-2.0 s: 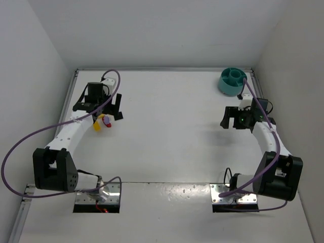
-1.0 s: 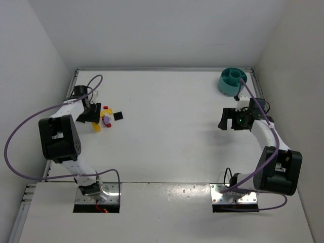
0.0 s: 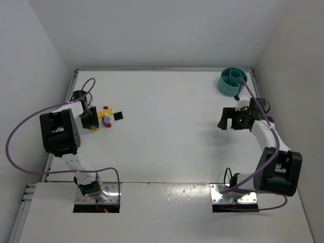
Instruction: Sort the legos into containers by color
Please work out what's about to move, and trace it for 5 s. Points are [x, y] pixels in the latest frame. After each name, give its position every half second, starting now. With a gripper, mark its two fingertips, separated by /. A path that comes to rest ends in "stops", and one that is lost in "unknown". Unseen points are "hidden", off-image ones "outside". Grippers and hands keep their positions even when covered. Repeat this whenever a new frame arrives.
short yellow lego brick: [94, 126] [113, 122] [138, 118] [151, 117] [153, 115] [161, 106] [208, 73] [233, 72] [237, 74] hidden hidden
robot's left gripper: [93, 129]/[98, 127] [107, 115]/[112, 116] [142, 117]/[145, 123] [149, 116]/[152, 122] [149, 116]/[152, 122] [143, 109]/[153, 125] [130, 101]/[144, 113] [122, 101]/[138, 109] [119, 101]/[135, 109] [117, 102]/[133, 110] [110, 109]/[119, 111]
robot's right gripper: [218, 125]/[232, 125] [208, 106]/[216, 100] [172, 109]/[177, 110] [154, 112]/[161, 113] [148, 118]/[151, 118] [157, 111]/[159, 110] [216, 61]/[219, 60] [237, 72]/[240, 71] [239, 72]/[242, 72] [235, 74]/[244, 71] [227, 73]/[234, 71]

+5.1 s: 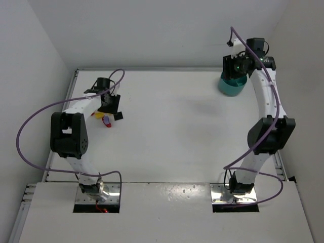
long yellow lego plate: [104, 113] [104, 113] [104, 113] [104, 113] [104, 115] [116, 117] [148, 112] [160, 116] [163, 116] [171, 110] [213, 87]
rounded purple lego piece: [106, 119] [106, 119] [106, 119] [106, 119] [107, 121] [109, 125] stops
large red lego piece: [106, 122] [106, 122] [106, 122] [106, 122] [107, 124] [109, 128] stops
robot's left gripper: [107, 112]/[116, 113] [92, 106]/[103, 107] [93, 112]/[102, 117] [96, 110]/[102, 117] [101, 114]/[104, 117] [103, 115]/[106, 119] [146, 114]/[148, 119] [157, 116]/[159, 122] [158, 114]/[160, 120] [154, 109]/[160, 123] [143, 106]/[153, 119]
robot's right gripper: [223, 77]/[231, 75] [215, 97]/[222, 96] [211, 100]/[217, 99] [210, 100]/[216, 99] [207, 102]/[212, 100] [190, 112]/[199, 113] [173, 103]/[180, 104] [162, 109]/[168, 110] [163, 113]/[165, 113] [170, 108]/[171, 108] [222, 68]/[224, 68]

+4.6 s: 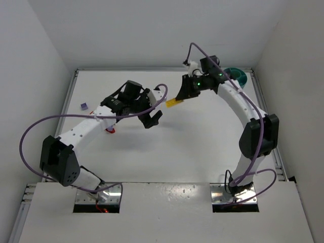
long yellow lego plate: [174, 102] [223, 83] [244, 72] [241, 71] [238, 74] hidden hidden hidden hidden hidden hidden
black square lego plate: hidden [118, 116] [118, 116] [118, 116] [118, 116] [118, 116] [118, 116] [113, 116] [97, 117] stops
robot's left gripper: [151, 108]/[158, 123] [142, 106]/[152, 119] [137, 109]/[147, 121] [136, 109]/[146, 120] [133, 108]/[144, 118] [115, 105]/[128, 111] [109, 113]/[120, 121] [112, 109]/[121, 118] [113, 110]/[120, 118] [81, 103]/[92, 108] [86, 120]/[97, 124]
robot's right gripper: [177, 99]/[178, 99] [231, 71]/[232, 71] [247, 69]/[249, 69] [242, 69]/[244, 69] [236, 72]/[244, 71] [231, 71]/[239, 70] [213, 110]/[222, 108] [209, 109]/[219, 107] [208, 109]/[217, 107] [205, 110]/[214, 108] [203, 111]/[213, 109]

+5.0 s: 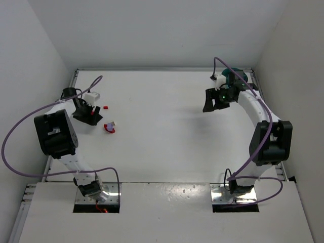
black square lego plate: [97, 117] [97, 117] [97, 117] [100, 122] [124, 122] [152, 121] [161, 124] [160, 121] [163, 116] [181, 101] [218, 84]
robot's left gripper: [86, 120]/[97, 124] [91, 119]/[101, 124] [93, 116]/[101, 120] [98, 120]/[103, 123] [113, 107]/[118, 112] [150, 117]/[153, 125] [158, 121]/[161, 129] [156, 117]/[160, 125] [155, 117]/[159, 124] [147, 109]/[158, 122] [134, 98]/[149, 106]
robot's right gripper: [203, 111]/[213, 109] [203, 111]/[212, 109] [203, 111]/[212, 109] [196, 111]/[205, 110] [180, 110]/[185, 111] [167, 108]/[170, 110] [159, 113]/[163, 115] [159, 117]/[162, 118] [160, 119]/[160, 119] [176, 108]/[176, 108] [244, 70]/[244, 71]

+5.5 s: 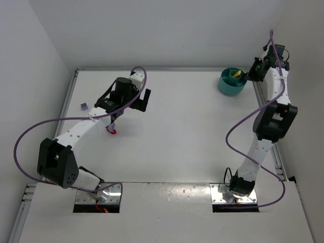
rounded purple lego piece: [111, 128] [111, 128] [111, 128] [111, 128] hidden hidden hidden [133, 116] [140, 119] [144, 120] [150, 116]
robot's left gripper: [130, 96]/[147, 102] [126, 93]/[142, 99] [122, 91]/[139, 97] [122, 92]/[139, 97] [102, 98]/[118, 104] [101, 122]/[113, 128] [109, 128]/[114, 131] [124, 120]/[127, 122] [142, 120]/[143, 122] stops
robot's right gripper: [246, 78]/[246, 78] [248, 77]/[248, 77] [245, 81]/[246, 81] [240, 77]/[246, 80] [232, 81]/[240, 83] [212, 102]/[221, 103] [203, 103]/[211, 103] [184, 108]/[189, 107] [157, 116]/[159, 113] [146, 121]/[147, 117] [145, 121]/[145, 120]

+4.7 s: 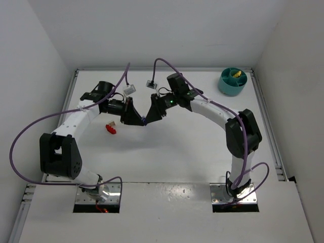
rounded purple lego piece: [144, 120] [155, 113] [195, 95] [226, 81] [229, 79] hidden hidden hidden hidden hidden hidden
square purple lego brick: hidden hidden hidden hidden hidden hidden [84, 106] [84, 106] [85, 106] [104, 99] [138, 102]
robot's left gripper: [144, 122]/[145, 124] [133, 115]/[137, 121] [111, 104]/[125, 109] [108, 104]/[122, 109] [105, 104]/[120, 108] [94, 103]/[111, 106] [70, 101]/[84, 101] [77, 106]/[89, 104] [83, 108]/[90, 107] [93, 107]/[97, 107] [149, 104]/[152, 109]
robot's right gripper: [145, 122]/[145, 120] [156, 113]/[157, 112] [220, 73]/[223, 72] [226, 80]/[228, 79] [231, 79]/[233, 77] [231, 80]/[235, 78] [230, 78]/[236, 75] [224, 79]/[230, 76] [222, 81]/[229, 79] [201, 88]/[208, 88] [167, 99]/[170, 101]

